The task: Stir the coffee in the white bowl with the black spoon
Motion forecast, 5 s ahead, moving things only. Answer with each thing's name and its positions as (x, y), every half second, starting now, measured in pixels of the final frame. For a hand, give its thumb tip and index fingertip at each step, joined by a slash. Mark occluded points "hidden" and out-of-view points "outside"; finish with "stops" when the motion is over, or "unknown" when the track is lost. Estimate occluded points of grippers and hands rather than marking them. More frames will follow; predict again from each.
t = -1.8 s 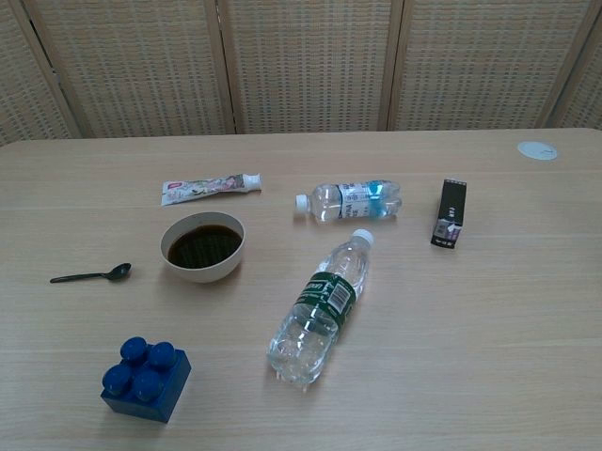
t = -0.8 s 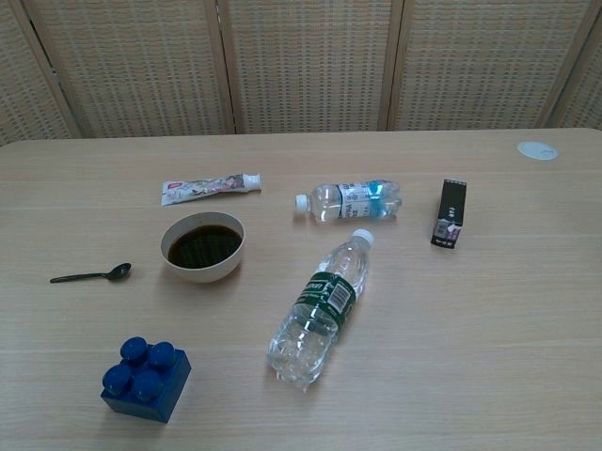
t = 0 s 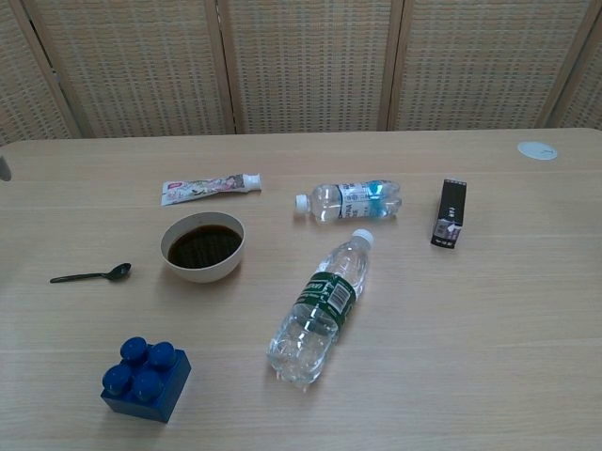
black spoon: (94, 274) (94, 274) (94, 274) (94, 274) (94, 274) (94, 274) (94, 274) (87, 277) (73, 253) (92, 195) (139, 185)
robot hand: (0, 209)/(8, 179) (24, 244)/(39, 227) (40, 258)/(53, 242) (52, 273)/(58, 259) (63, 280)/(68, 268) (69, 282)/(74, 271) (71, 281)/(74, 273) (64, 280)/(66, 274) (50, 251)/(54, 246) (71, 181)/(76, 176) (126, 157)/(131, 152)

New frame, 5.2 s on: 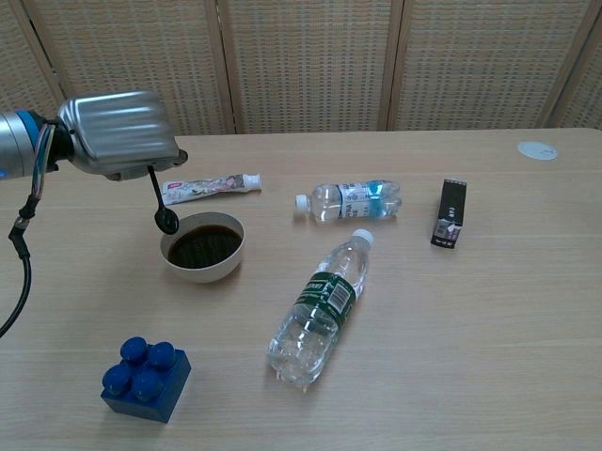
black spoon: (160, 197) (178, 223) (203, 234) (217, 216) (195, 225) (213, 225) (214, 219) (209, 235) (225, 226) (205, 230) (207, 233)
robot hand: (150, 163)/(156, 159) (175, 190)/(182, 186) (200, 204)/(207, 200) (212, 186)/(218, 182) (189, 195)/(195, 191) (208, 195)/(214, 191) (206, 189)/(213, 185) (204, 205)/(211, 201) (221, 196)/(228, 193) (200, 199)/(206, 196) (201, 202)/(208, 198)

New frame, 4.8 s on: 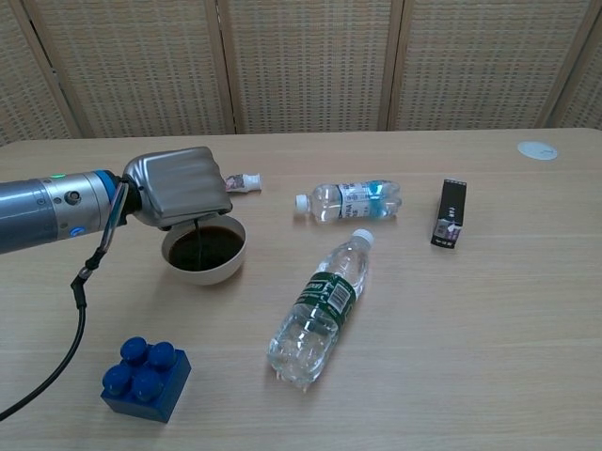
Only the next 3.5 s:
black spoon: (198, 236) (212, 229) (189, 229) (194, 233) (197, 237) stops
robot hand: (193, 206)/(199, 202) (205, 198)/(212, 194) (182, 197)/(188, 194) (186, 202)/(193, 198) (180, 212)/(198, 204) (168, 210)/(202, 185) (104, 188)/(145, 123) (29, 172)/(56, 79)

